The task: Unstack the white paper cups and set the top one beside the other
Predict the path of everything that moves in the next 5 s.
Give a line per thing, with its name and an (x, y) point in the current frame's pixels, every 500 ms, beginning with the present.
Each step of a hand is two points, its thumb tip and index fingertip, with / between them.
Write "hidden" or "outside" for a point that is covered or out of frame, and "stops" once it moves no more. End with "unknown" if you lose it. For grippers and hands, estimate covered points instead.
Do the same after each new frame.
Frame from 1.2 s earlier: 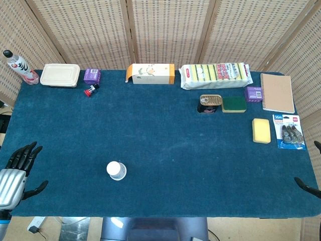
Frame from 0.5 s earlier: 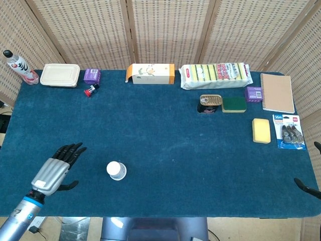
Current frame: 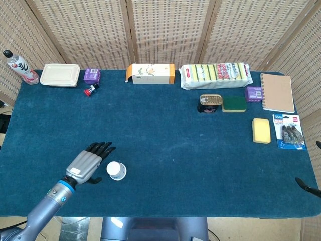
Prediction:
white paper cup: (116, 170) (116, 170) (116, 170) (116, 169) (113, 164) (112, 157) (107, 149) (87, 146) (86, 150) (90, 154) (96, 153)
white paper cup: (117, 171) (117, 171) (117, 171) (116, 170) (114, 165) (114, 158) stops
left robot hand: (101, 179)/(115, 148) (110, 178)/(121, 157) (111, 177)/(120, 160) (111, 176)/(119, 160) (108, 171)/(116, 155) (106, 164)/(114, 148) (101, 156)/(109, 140) (81, 154)/(87, 137) (80, 156)/(86, 140) (84, 160)/(90, 145) (91, 159)/(97, 144)

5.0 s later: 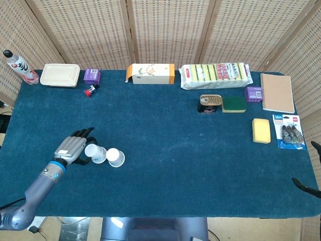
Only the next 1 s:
left robot hand: (91, 159)/(97, 144) (92, 160)/(98, 131) (63, 165)/(60, 131)

